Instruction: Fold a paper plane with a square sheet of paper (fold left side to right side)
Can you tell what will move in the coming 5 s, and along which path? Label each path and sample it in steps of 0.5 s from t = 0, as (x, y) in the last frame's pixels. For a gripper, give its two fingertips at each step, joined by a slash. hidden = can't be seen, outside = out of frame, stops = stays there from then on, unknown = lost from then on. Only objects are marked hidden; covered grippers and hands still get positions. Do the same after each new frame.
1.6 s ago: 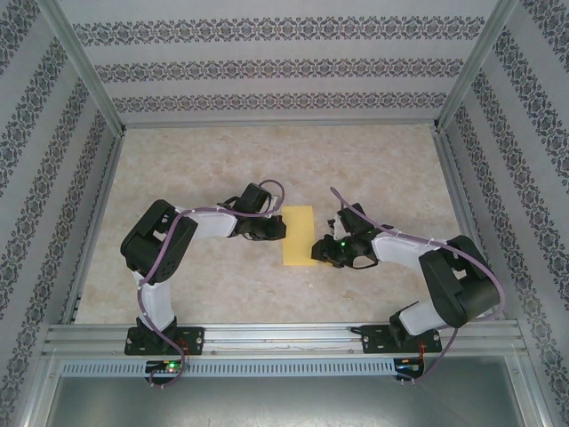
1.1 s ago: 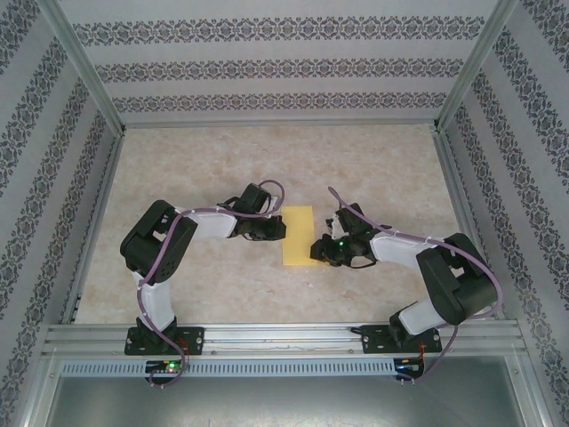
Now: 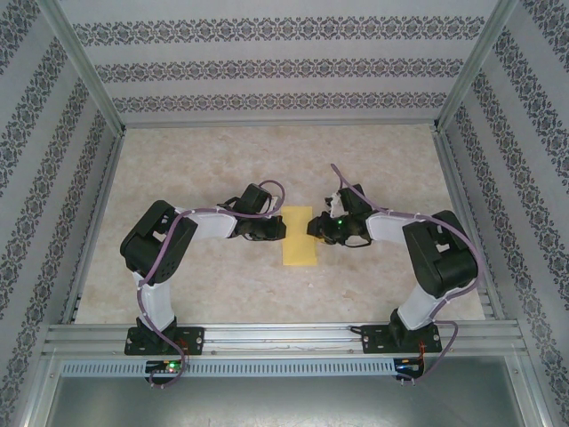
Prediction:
robot's left gripper: (284, 235)/(284, 235) (281, 228)/(285, 229) (294, 244)/(306, 255) (304, 251)/(319, 270) (307, 251)/(313, 259) (310, 254)/(310, 254) (307, 253)/(307, 253) (306, 250)/(306, 250) (303, 249)/(303, 249) (300, 246)/(300, 246) (296, 245)/(296, 245)
robot's right gripper: (307, 233)/(311, 236) (309, 234)/(309, 234) (309, 233)/(309, 233) (310, 233)/(310, 233) (310, 233)/(310, 233) (311, 228)/(314, 231) (330, 225)/(332, 226) (321, 261)/(321, 261) (315, 266)/(315, 266) stops

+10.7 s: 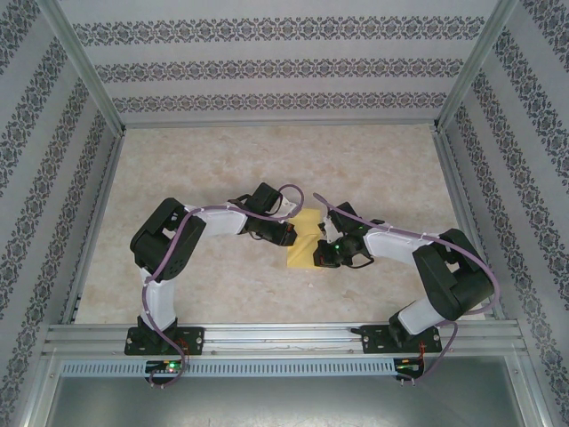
robot's left gripper: (295, 241)/(295, 241) (294, 241)/(294, 241) (294, 241)/(294, 241) (294, 241)/(294, 241) (294, 241)/(294, 241) (294, 241)/(294, 241) (291, 236)/(295, 237) (286, 236)/(288, 236) (295, 258)/(297, 258) stops
robot's right gripper: (316, 264)/(316, 264) (313, 255)/(314, 255) (304, 248)/(304, 248) (301, 246)/(301, 246) (301, 247)/(301, 247) stops

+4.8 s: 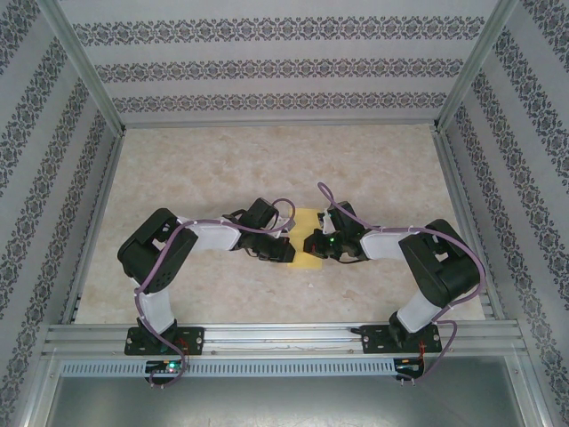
robot's left gripper: (293, 260)/(294, 260) (292, 261)/(294, 261) (292, 261)/(292, 261) (292, 261)/(292, 261) (292, 261)/(292, 261) (292, 261)/(292, 261) (292, 261)/(292, 261) (293, 261)/(293, 261) (293, 261)/(293, 261) (294, 260)/(294, 260) (305, 251)/(305, 251)
robot's right gripper: (304, 250)/(304, 250) (304, 250)/(304, 250) (303, 247)/(303, 247) (297, 253)/(297, 253) (299, 253)/(299, 253) (308, 246)/(308, 246) (318, 237)/(318, 237) (326, 229)/(326, 229) (307, 237)/(307, 237) (310, 241)/(310, 241) (310, 241)/(310, 241)

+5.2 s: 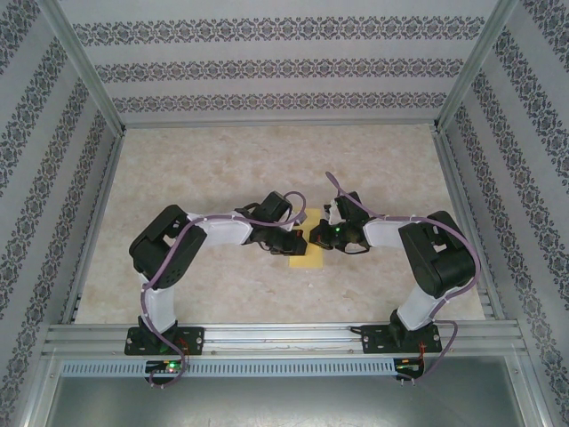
robot's left gripper: (306, 253)/(306, 253) (302, 260)/(302, 260) (300, 261)/(300, 261) (296, 265)/(296, 265) (297, 258)/(297, 258) (305, 253)/(305, 253) (304, 255)/(304, 255) (292, 265)/(292, 265) (282, 246)/(290, 247) (286, 236)/(295, 236) (294, 235)/(294, 235)
robot's right gripper: (310, 241)/(310, 241) (308, 241)/(308, 241) (308, 241)/(308, 241) (309, 241)/(309, 241) (309, 241)/(309, 241) (309, 241)/(309, 241) (309, 241)/(309, 241) (309, 241)/(309, 241) (306, 229)/(312, 232) (324, 228)/(342, 236) (326, 233)/(341, 240)

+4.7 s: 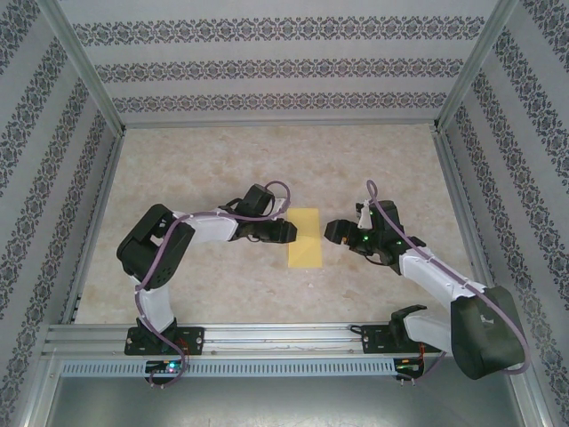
yellow folded paper: (304, 238) (302, 238) (302, 233) (302, 230) (302, 229) (306, 217) (316, 190) (310, 180) (300, 176) (304, 179) (305, 182)
robot's left gripper: (288, 236)/(296, 237) (293, 235)/(293, 235) (292, 225)/(292, 225) (291, 225)/(291, 225) (289, 231)/(289, 231) (283, 219)/(288, 220) (251, 195)/(270, 200) (269, 187)/(276, 191) (293, 191)/(293, 191) (294, 192)/(294, 192) (294, 196)/(294, 196)
robot's right gripper: (326, 231)/(343, 239) (322, 233)/(336, 240) (307, 231)/(318, 236) (299, 223)/(307, 228) (298, 226)/(303, 229) (302, 223)/(302, 223) (319, 191)/(319, 191) (319, 174)/(319, 174) (304, 177)/(304, 177) (306, 177)/(306, 177) (322, 182)/(328, 182)

